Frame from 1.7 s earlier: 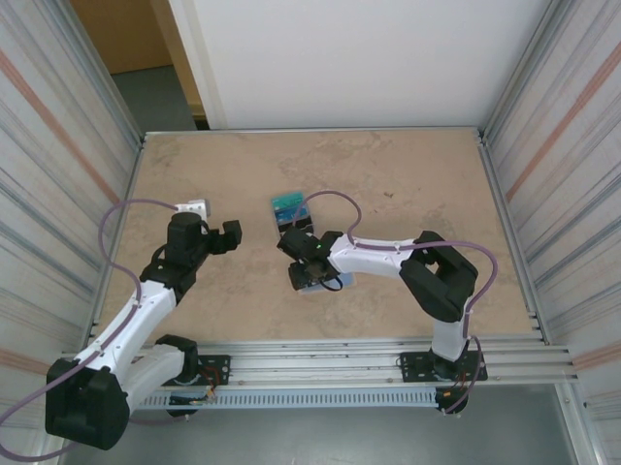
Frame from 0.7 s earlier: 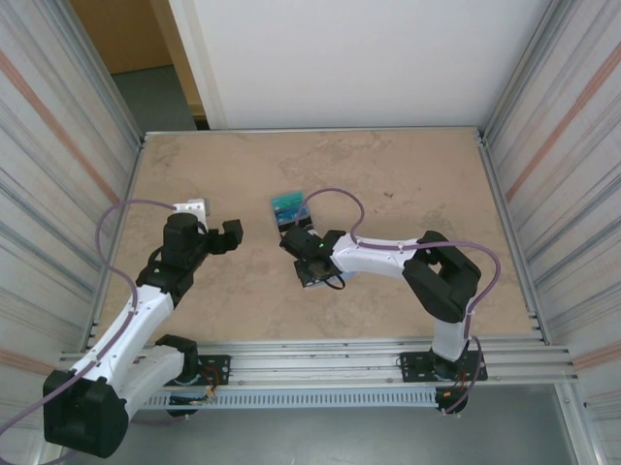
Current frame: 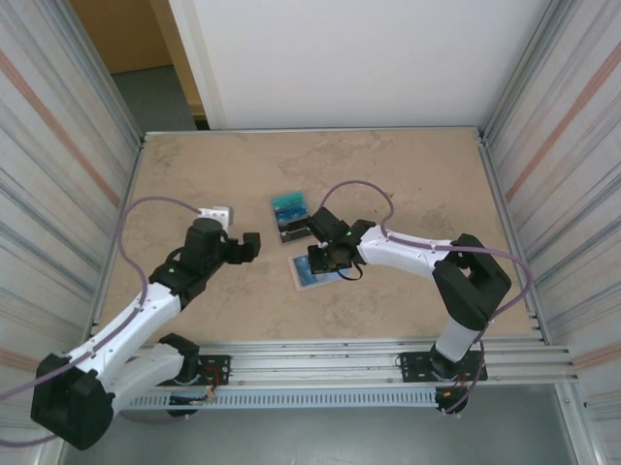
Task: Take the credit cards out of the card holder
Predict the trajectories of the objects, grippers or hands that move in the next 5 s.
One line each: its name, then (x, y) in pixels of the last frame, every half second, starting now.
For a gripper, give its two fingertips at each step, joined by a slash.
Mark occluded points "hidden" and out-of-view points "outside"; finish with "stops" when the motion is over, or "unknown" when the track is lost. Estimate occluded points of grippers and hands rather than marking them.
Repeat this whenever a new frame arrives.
robot's left gripper: (218, 232)/(253, 234) (261, 251)/(294, 260) (275, 254)/(307, 262) (275, 254)/(307, 262) (265, 256)/(298, 264) (256, 254)/(289, 258) (261, 261)/(293, 265) (260, 264)/(292, 268) stops
robot's right gripper: (316, 265)/(318, 265) (322, 261)/(327, 261) (328, 259)/(333, 259) (350, 251)/(359, 253) (348, 251)/(355, 252) (325, 256)/(333, 256) (309, 261)/(315, 261) (311, 266)/(318, 266) (311, 268)/(319, 268) (310, 269)/(315, 270) (309, 267)/(313, 269)

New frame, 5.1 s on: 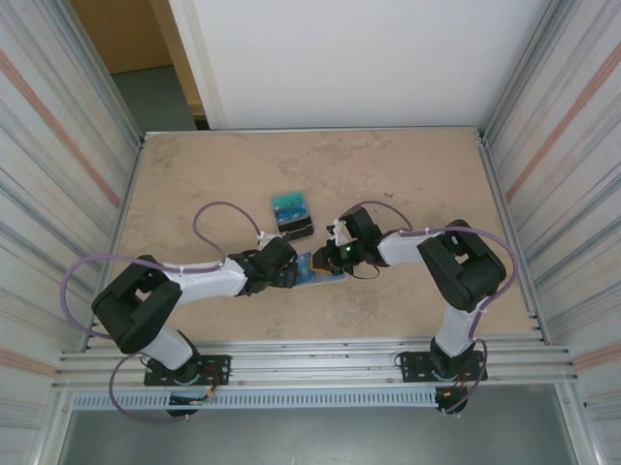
blue credit card: (305, 268) (306, 266) (307, 265) (308, 264) (310, 264) (315, 266) (316, 266) (316, 265) (317, 265) (331, 258) (329, 253)
robot's left gripper: (256, 265)/(289, 269) (256, 264)/(289, 269) (256, 264)/(289, 268) (256, 264)/(289, 269) (256, 264)/(289, 268) (254, 264)/(287, 268) (269, 256)/(302, 264) (272, 257)/(304, 266) (272, 257)/(304, 266) (265, 259)/(298, 268) (287, 232)/(308, 252)
robot's right gripper: (310, 267)/(313, 268) (311, 264)/(314, 265) (313, 262)/(315, 263) (316, 261)/(317, 262) (321, 261)/(321, 261) (326, 265)/(327, 265) (326, 266)/(327, 266) (321, 259)/(324, 261) (320, 264)/(321, 265) (337, 254)/(338, 254) (334, 252)/(334, 252)

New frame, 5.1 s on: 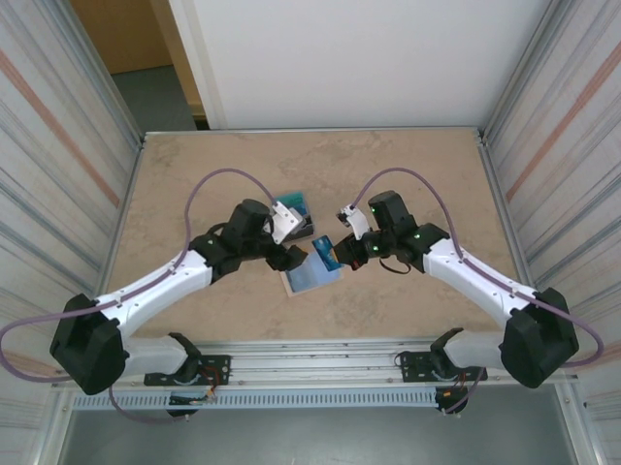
blue credit card: (327, 253) (321, 254) (319, 256) (310, 248) (302, 232) (300, 228) (304, 233) (309, 242) (311, 250) (311, 250) (298, 225)
robot's left gripper: (288, 231)/(305, 250) (310, 241)/(314, 253) (317, 258)/(317, 258) (304, 250)/(304, 250) (296, 237)/(296, 237) (295, 233)/(296, 233) (279, 225)/(289, 238) (290, 214)/(299, 232) (307, 235)/(310, 248) (310, 248)/(310, 248) (290, 220)/(290, 220)
robot's right gripper: (332, 251)/(332, 251) (324, 252)/(325, 251) (324, 257)/(326, 252) (334, 244)/(346, 229) (320, 238)/(326, 223) (309, 228)/(309, 224) (312, 231)/(312, 231) (319, 246)/(319, 246) (320, 250)/(320, 249) (320, 249)/(320, 249) (322, 250)/(334, 228)

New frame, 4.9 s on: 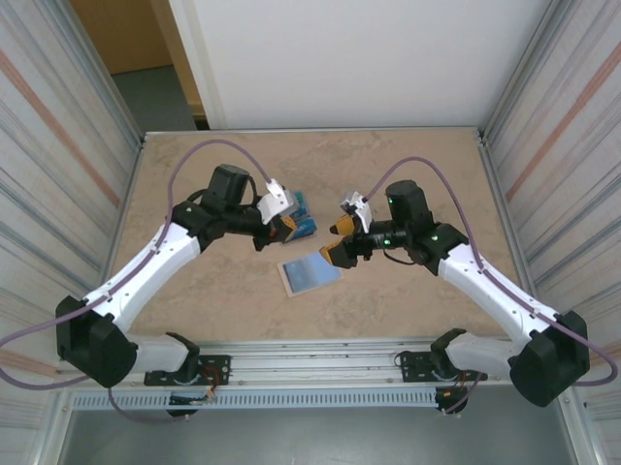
blue credit card: (299, 230) (293, 208) stops
robot's left gripper: (296, 228)/(296, 228) (288, 208)/(288, 208) (291, 204)/(291, 204) (290, 206)/(290, 206) (291, 203)/(293, 207) (288, 199)/(291, 205) (239, 200)/(269, 214) (191, 235)/(227, 230) (184, 254)/(218, 243) stops
robot's right gripper: (321, 250)/(330, 230) (330, 231)/(354, 216) (339, 224)/(369, 217) (340, 225)/(370, 220) (340, 226)/(371, 220) (338, 232)/(366, 227) (325, 250)/(340, 245) (298, 265)/(307, 260) (289, 283)/(302, 275) (289, 285)/(303, 277) (293, 282)/(299, 279)

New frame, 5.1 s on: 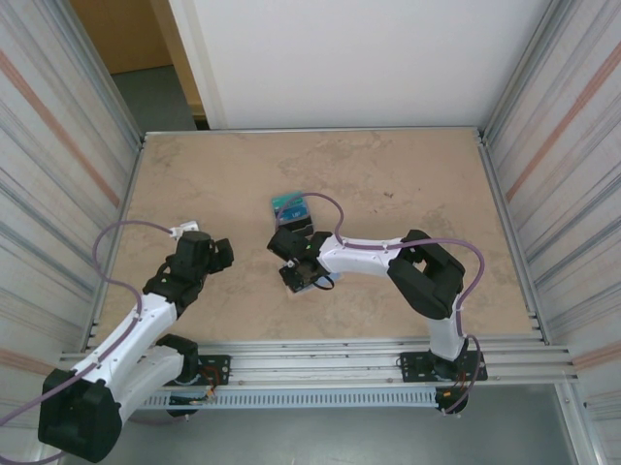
robot's left gripper: (187, 254)/(221, 243) (188, 249)/(222, 239) (188, 248)/(222, 238) (203, 247)/(238, 242) (234, 258)/(268, 260) (252, 263)/(285, 266) stops
robot's right gripper: (294, 281)/(299, 278) (299, 275)/(304, 272) (310, 264)/(318, 260) (330, 261)/(340, 259) (336, 252)/(346, 251) (318, 258)/(324, 258) (306, 267)/(312, 266) (305, 270)/(313, 270) (304, 270)/(309, 271) (300, 267)/(303, 269) (301, 264)/(304, 266)

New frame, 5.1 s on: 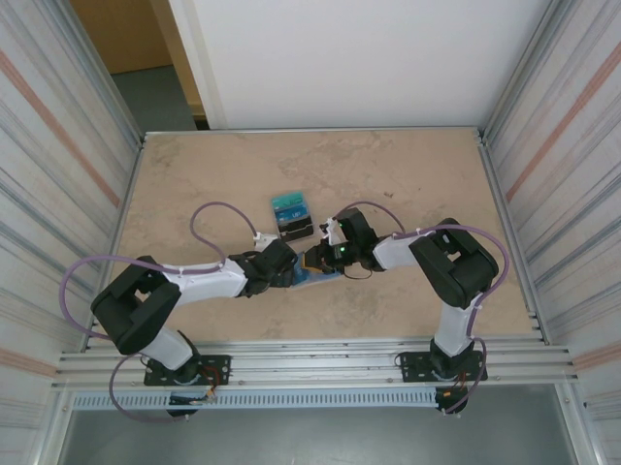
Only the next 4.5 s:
blue credit card: (299, 268) (300, 267) (302, 267) (304, 267) (307, 268) (314, 268) (314, 268) (315, 268) (318, 265) (321, 256)
robot's left gripper: (251, 265)/(284, 268) (251, 265)/(284, 268) (251, 265)/(284, 268) (250, 265)/(284, 268) (250, 266)/(283, 269) (247, 266)/(280, 269) (270, 258)/(302, 264) (272, 260)/(304, 268) (272, 261)/(304, 268) (266, 235)/(299, 245)
robot's right gripper: (301, 264)/(304, 266) (303, 262)/(307, 264) (307, 262)/(310, 263) (312, 262)/(313, 262) (317, 263)/(317, 263) (324, 264)/(324, 264) (324, 264)/(324, 264) (322, 263)/(324, 265) (320, 263)/(320, 263) (327, 245)/(328, 245)

